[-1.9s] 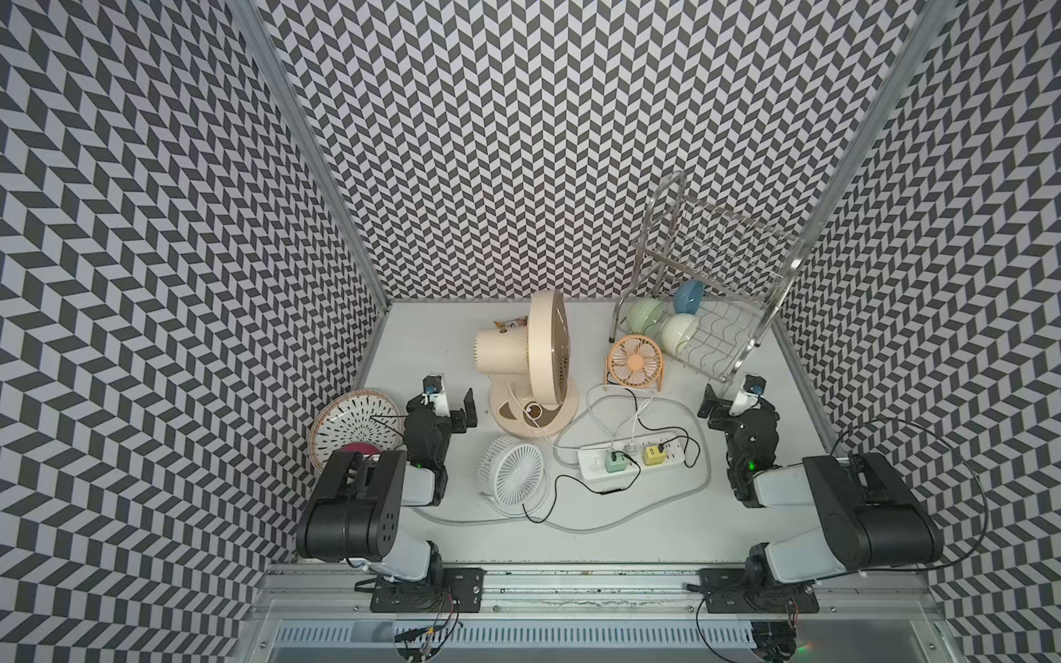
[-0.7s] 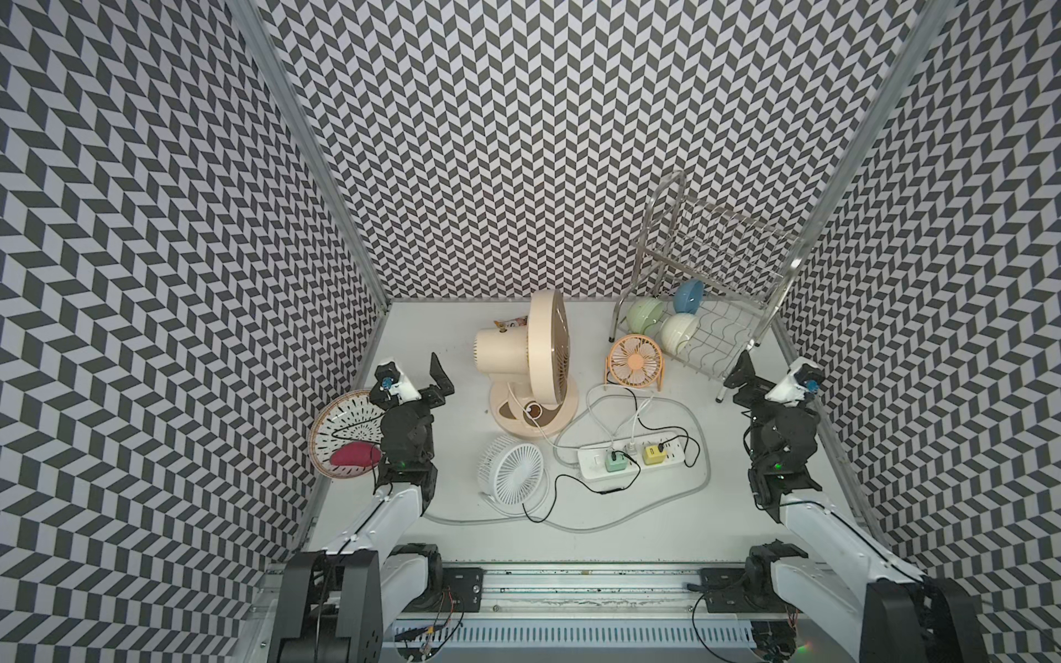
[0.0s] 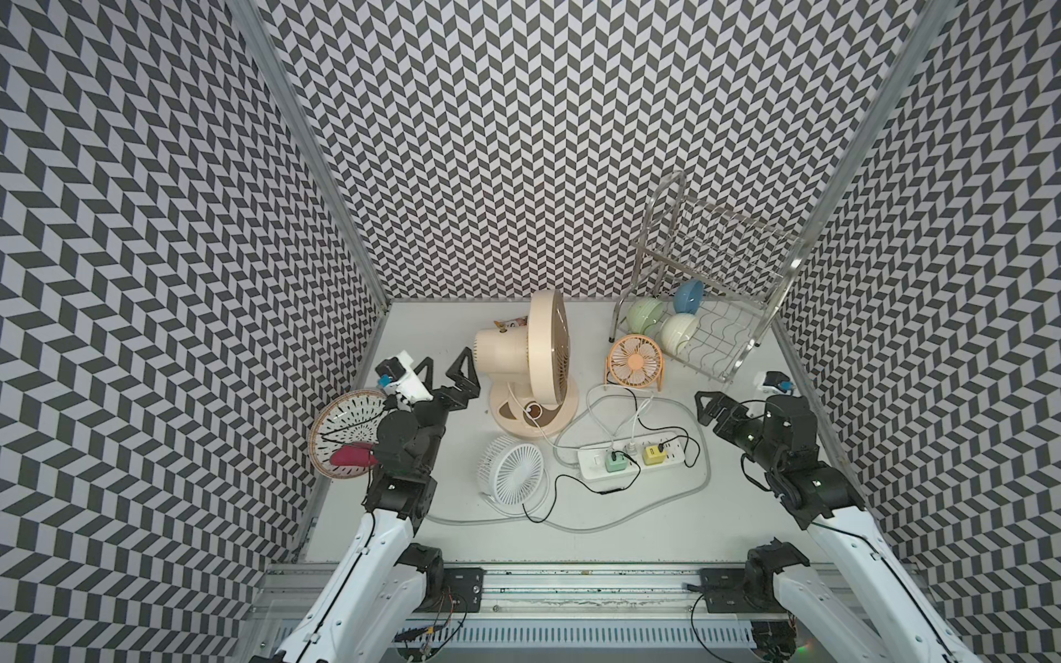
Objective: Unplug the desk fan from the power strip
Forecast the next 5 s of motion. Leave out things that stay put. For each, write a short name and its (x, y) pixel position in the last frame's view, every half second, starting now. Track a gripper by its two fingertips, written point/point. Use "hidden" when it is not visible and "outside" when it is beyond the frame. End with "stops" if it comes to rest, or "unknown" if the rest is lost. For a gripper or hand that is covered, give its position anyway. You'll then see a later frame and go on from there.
robot's left gripper: (432, 358)/(470, 350) (560, 399)/(590, 435) (591, 436)/(616, 470) (569, 428)/(600, 455) (565, 427)/(596, 453) (564, 427)/(596, 453) (582, 437)/(611, 467) (600, 462)/(632, 489) (598, 469)/(633, 500) (600, 468)/(633, 497) (597, 465)/(629, 492)
robot's right gripper: (696, 395)/(728, 413) (639, 447)/(668, 463) (643, 449)/(669, 472) (641, 440)/(663, 460) (643, 443)/(662, 459) (645, 442)/(661, 453) (638, 438)/(652, 442) (634, 433)/(658, 438) stops

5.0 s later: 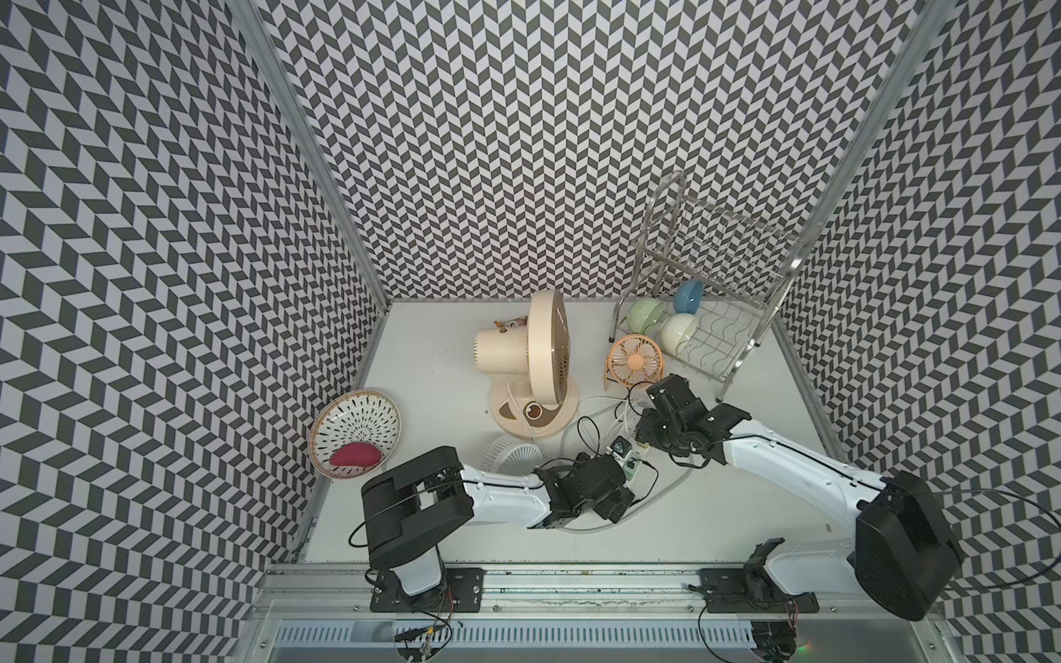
robot's left gripper: (597, 465)/(629, 492) (588, 465)/(622, 495) (588, 457)/(618, 477) (591, 457)/(617, 472) (592, 445)/(616, 452) (591, 445)/(613, 447) (595, 444)/(614, 442) (596, 440)/(615, 435) stops
robot's right gripper: (637, 428)/(659, 437) (637, 430)/(655, 438) (637, 431)/(653, 438) (638, 430)/(652, 436) (635, 423)/(649, 428) (638, 421)/(649, 423) (629, 423)/(640, 423) stops

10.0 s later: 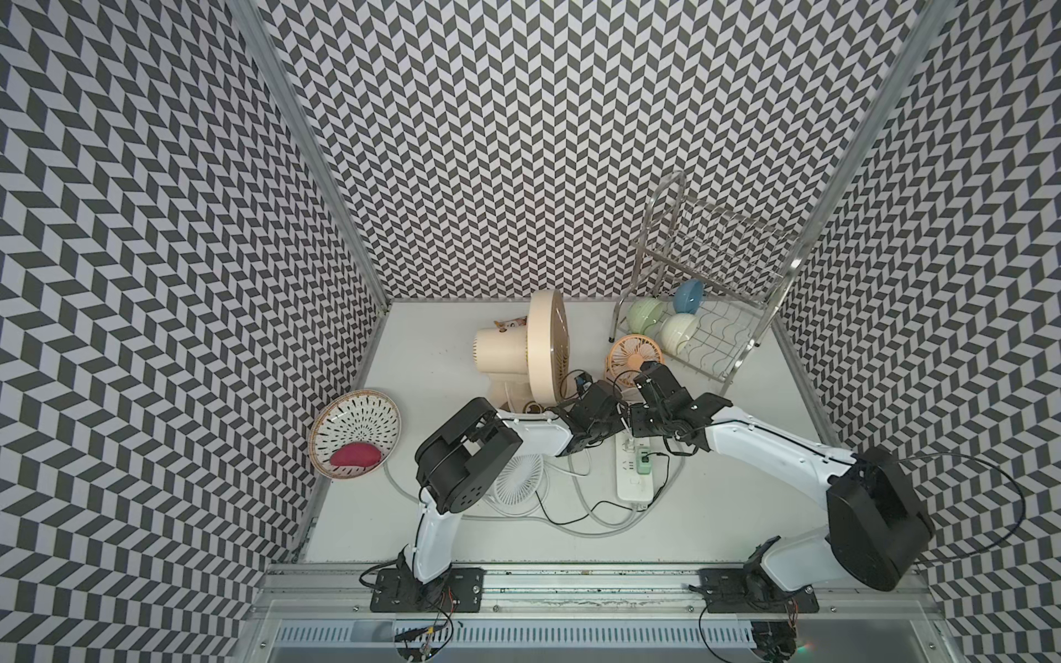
yellow plug adapter: hidden hidden hidden hidden (689, 363) (690, 324) (668, 390) (655, 400) stops
robot's left gripper: (613, 427)/(625, 421) (615, 427)/(627, 421) (616, 425)/(630, 419) (620, 436)/(638, 433) (613, 443)/(633, 442) (611, 440)/(632, 440) (611, 444)/(632, 444) (611, 445)/(633, 444) (612, 444)/(635, 443) (610, 446)/(629, 444) (607, 452)/(624, 448)
robot's right gripper: (630, 419)/(640, 418) (628, 386)/(639, 386) (680, 377)/(691, 379) (703, 390)/(713, 395) (686, 364)/(694, 368) (695, 310)/(703, 311) (668, 384)/(674, 387) (655, 392)/(662, 397) (667, 382)/(693, 394) (643, 423)/(665, 424) (632, 451)/(652, 449)

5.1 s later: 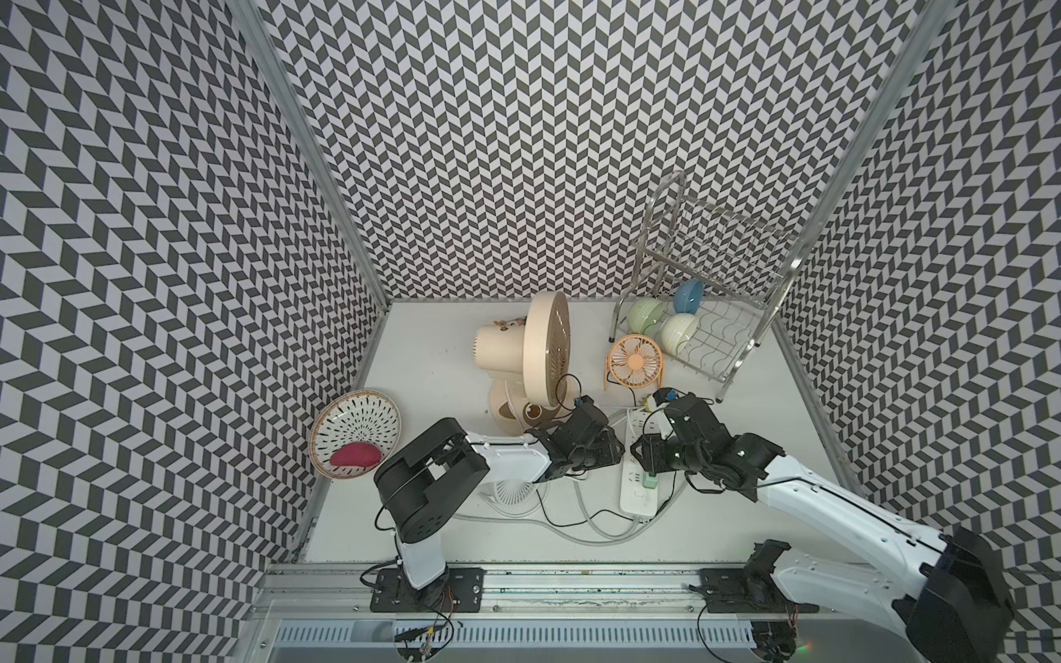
white fan plug: (633, 452) hidden hidden hidden hidden hidden hidden hidden hidden (594, 421) hidden
robot's left gripper: (607, 452)/(624, 449) (609, 455)/(626, 450) (611, 458)/(628, 453) (611, 461)/(626, 456) (608, 464)/(624, 458) (612, 465)/(624, 459) (616, 463)/(628, 458) (616, 465)/(629, 459) (605, 455)/(620, 451) (558, 423)/(576, 416) (553, 428)/(571, 422)
robot's right gripper: (631, 450)/(648, 448) (632, 449)/(640, 449) (635, 450)/(639, 449) (627, 443)/(630, 442) (629, 441)/(632, 440) (624, 443)/(627, 442) (625, 439)/(627, 439) (615, 420)/(617, 419) (610, 402)/(613, 402) (591, 402)/(592, 402) (571, 431)/(575, 431)

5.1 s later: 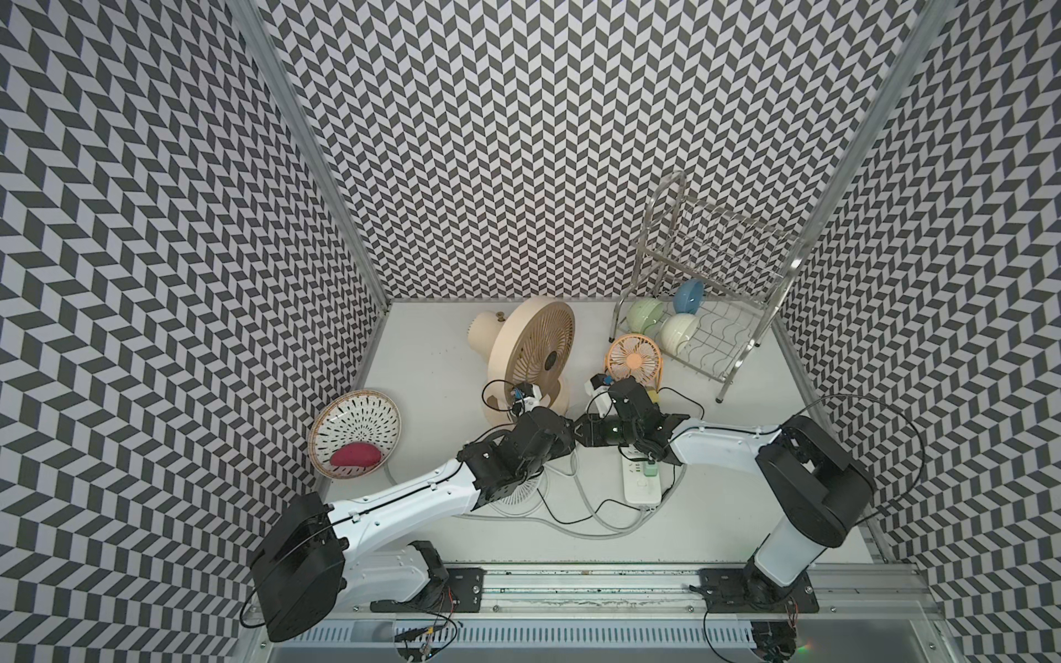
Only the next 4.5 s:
robot's left gripper: (554, 429)/(572, 422) (564, 428)/(585, 423) (596, 436)/(618, 434) (600, 444)/(622, 440) (602, 445)/(622, 440) (603, 453)/(625, 447) (604, 461)/(623, 454) (608, 459)/(624, 452) stops
robot's right gripper: (566, 430)/(575, 430) (588, 408)/(618, 402) (625, 453)/(660, 447) (633, 465)/(659, 460) (640, 464)/(656, 462) (633, 458)/(644, 456) (626, 454)/(636, 453) (630, 452)/(640, 451) stops

